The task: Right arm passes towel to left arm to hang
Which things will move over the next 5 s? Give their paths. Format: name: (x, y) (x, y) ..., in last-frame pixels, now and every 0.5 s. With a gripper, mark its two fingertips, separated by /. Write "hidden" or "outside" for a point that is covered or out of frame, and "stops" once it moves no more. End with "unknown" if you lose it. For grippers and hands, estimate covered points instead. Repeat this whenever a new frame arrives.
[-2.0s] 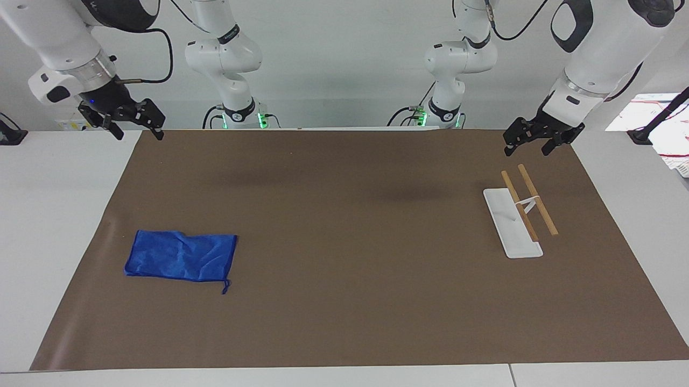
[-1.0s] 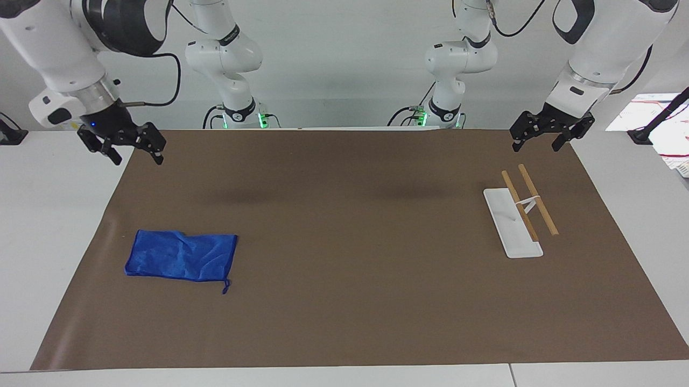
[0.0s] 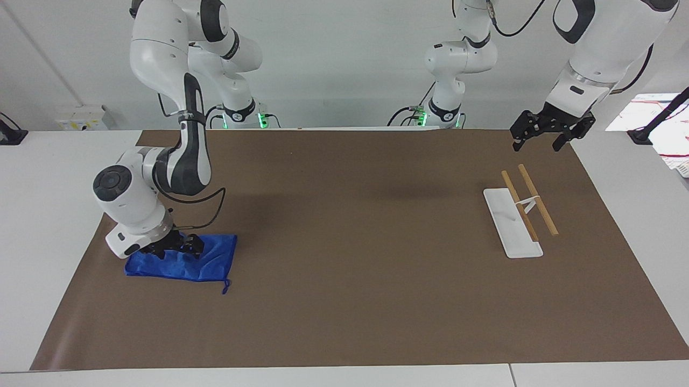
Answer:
blue towel: (181, 256) (181, 256) (182, 256) (186, 253) (204, 235) (267, 204) (376, 184) (418, 179) (421, 179) (420, 180) (425, 184)
robot's left gripper: (518, 148)/(555, 148) (518, 148)/(555, 148) (518, 148)/(555, 148) (518, 148)/(555, 148) (518, 148)/(555, 148) (518, 148)/(555, 148) (513, 150)/(550, 149) (465, 165)/(492, 161) (443, 182)/(455, 172) (431, 200)/(438, 191) (433, 198)/(433, 197)
robot's right gripper: (165, 257)/(197, 256) (174, 259)/(199, 258) (185, 257)/(189, 257) (182, 251)/(183, 251) (181, 222)/(182, 222) (253, 189)/(253, 189) (370, 164)/(370, 165) (414, 157)/(414, 157) stops

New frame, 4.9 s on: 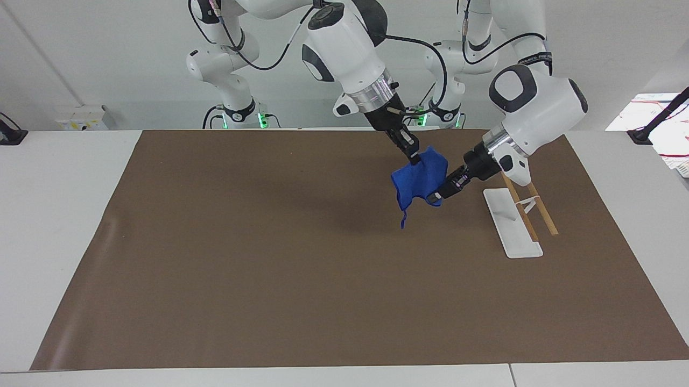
blue towel: (420, 180) (439, 196) (453, 205) (488, 199) (506, 203) (523, 205) (539, 203) (540, 204) (540, 204) (530, 211) (524, 214)
robot's left gripper: (431, 201)/(433, 197) (442, 194)/(442, 193) (458, 189)/(458, 189) (502, 182)/(502, 182) (528, 198)/(528, 198) (548, 195)/(548, 195) (580, 191)/(579, 191) (586, 191)/(585, 190) (589, 189)/(588, 189) (600, 192)/(580, 182) (603, 191)/(581, 176)
robot's right gripper: (414, 158)/(414, 158) (412, 157)/(415, 160) (357, 169)/(380, 180) (226, 200)/(258, 205) (135, 159)/(175, 161) (124, 153)/(162, 154) (132, 154)/(171, 154) (134, 150)/(173, 149) (127, 148)/(166, 147) stops

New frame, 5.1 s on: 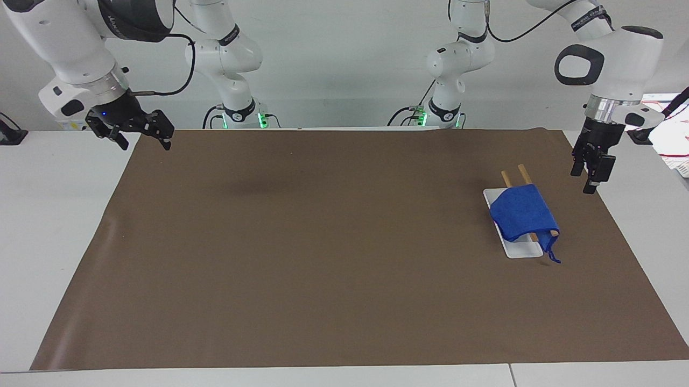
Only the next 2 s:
robot's left gripper: (590, 192)/(577, 176) (539, 186)/(554, 176) (501, 172)/(532, 168) (510, 164)/(545, 162) (516, 159)/(550, 158)

